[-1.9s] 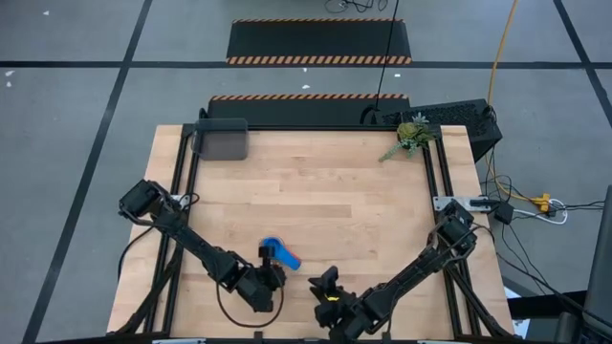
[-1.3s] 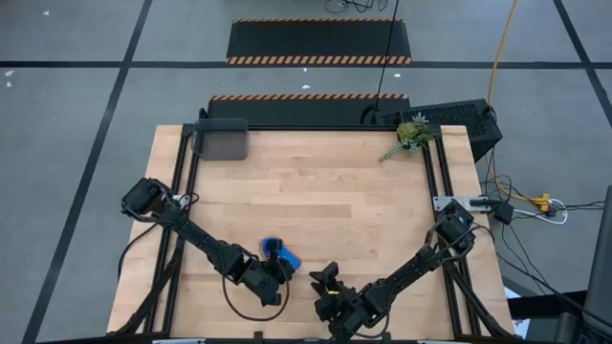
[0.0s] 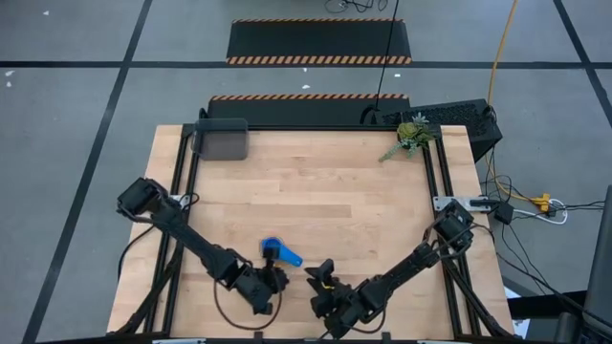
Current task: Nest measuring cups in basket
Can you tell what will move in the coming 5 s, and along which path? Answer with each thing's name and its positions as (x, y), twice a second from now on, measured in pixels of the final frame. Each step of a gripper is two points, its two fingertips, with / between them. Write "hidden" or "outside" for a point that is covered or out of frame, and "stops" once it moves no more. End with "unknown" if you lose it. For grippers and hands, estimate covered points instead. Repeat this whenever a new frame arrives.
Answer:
robot's left gripper: (289, 280)/(289, 281) (276, 250)/(276, 251) (269, 243)/(269, 244) (268, 243)/(268, 244) (266, 243)/(266, 244) stops
robot's right gripper: (307, 278)/(306, 269) (306, 274)/(307, 264) (305, 277)/(305, 267) (302, 276)/(300, 266) (300, 270)/(298, 261) (301, 264)/(296, 258) (304, 260)/(297, 256) (302, 255)/(295, 251) (300, 252)/(296, 251) (295, 253)/(292, 251) (291, 254)/(288, 252)

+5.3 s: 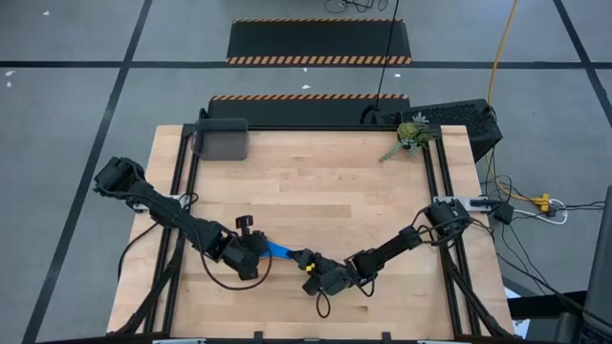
robot's left gripper: (263, 247)/(263, 247) (263, 247)/(263, 248) (263, 248)/(263, 249) (263, 248)/(263, 249) (264, 248)/(264, 249) (264, 248)/(264, 249) (275, 248)/(276, 261) (281, 241)/(285, 261) (283, 239)/(286, 248) (283, 243)/(285, 248) (284, 245)/(285, 250)

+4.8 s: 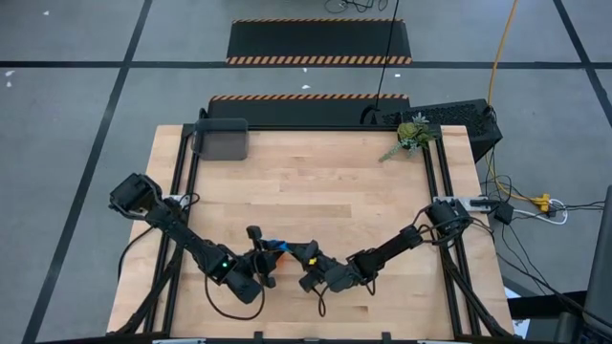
robot's left gripper: (284, 244)/(285, 250) (284, 246)/(285, 252) (282, 251)/(283, 256) (282, 251)/(283, 259) (277, 254)/(280, 276) (276, 242)/(277, 260) (283, 241)/(280, 262) (287, 245)/(283, 264) (286, 250)/(284, 260) (287, 252)/(284, 261) (286, 257)/(285, 263)
robot's right gripper: (288, 247)/(286, 242) (287, 248)/(286, 244) (286, 252)/(285, 247) (285, 252)/(284, 249) (286, 247)/(286, 245) (285, 257)/(284, 255) stops

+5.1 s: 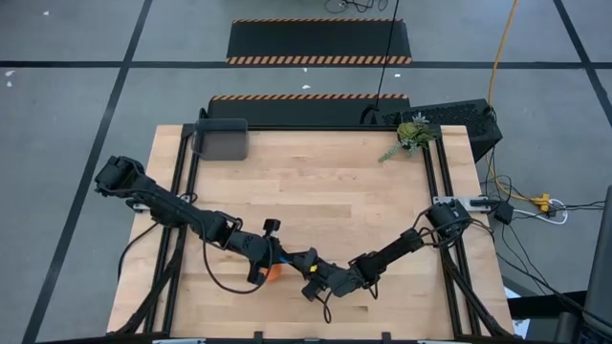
stack of colorful measuring cups: (274, 261) (274, 261) (274, 261) (274, 260) (274, 259) (274, 256) (274, 247) (274, 238) (273, 231) (273, 226) (273, 225)
robot's left gripper: (286, 257)/(285, 263) (285, 260)/(283, 267) (288, 260)/(283, 278) (286, 258)/(281, 277) (280, 257)/(275, 275) (274, 254)/(269, 273) (270, 256)/(266, 276) (272, 246)/(271, 265) (272, 233)/(271, 249) (258, 226)/(259, 235) (260, 222)/(260, 233)
robot's right gripper: (286, 258)/(284, 253) (285, 257)/(284, 255) (285, 258)/(285, 256) (285, 258)/(284, 257) (285, 257)/(284, 256) (286, 258)/(285, 257) (289, 255)/(289, 253) (288, 248)/(287, 247) (286, 237)/(286, 236) (285, 227)/(285, 226) (286, 230)/(285, 229)

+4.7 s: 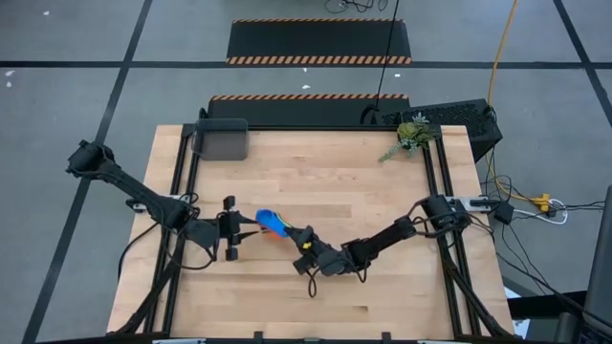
stack of colorful measuring cups: (273, 224) (273, 226) (274, 229) (278, 231) stops
robot's left gripper: (258, 224)/(258, 232) (260, 218)/(260, 230) (264, 228)/(263, 231) (270, 234)/(270, 236) (273, 234)/(273, 239) stops
robot's right gripper: (286, 228)/(285, 227) (286, 231)/(285, 229) (287, 235)/(286, 234) (289, 236)/(289, 234) stops

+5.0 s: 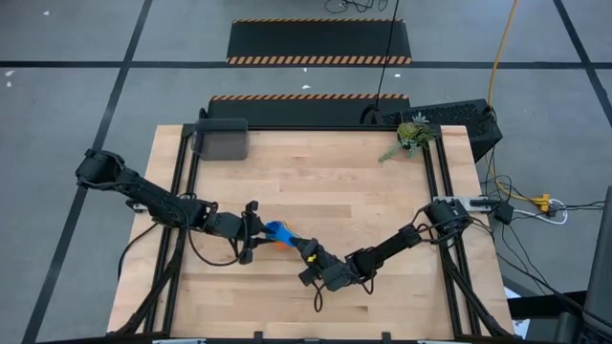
stack of colorful measuring cups: (280, 234) (280, 234) (276, 224) (269, 207) (268, 181) (264, 157) (259, 151) (254, 144) (251, 140) stops
robot's left gripper: (275, 235)/(274, 242) (268, 227)/(266, 242) (255, 211)/(256, 225) (252, 206)/(254, 220) (249, 200)/(252, 215) (240, 169)/(247, 183) (231, 142)/(241, 155) (237, 141)/(246, 154) (235, 133)/(243, 147) (222, 133)/(229, 148) (243, 140)/(250, 154)
robot's right gripper: (291, 239)/(290, 237) (291, 239)/(290, 237) (287, 230)/(286, 228) (282, 214)/(282, 213) (280, 185)/(280, 183) (277, 158)/(277, 155) (271, 136)/(272, 133) (269, 126)/(269, 122) (266, 131)/(267, 127) (270, 125)/(271, 120) (264, 138)/(265, 133)

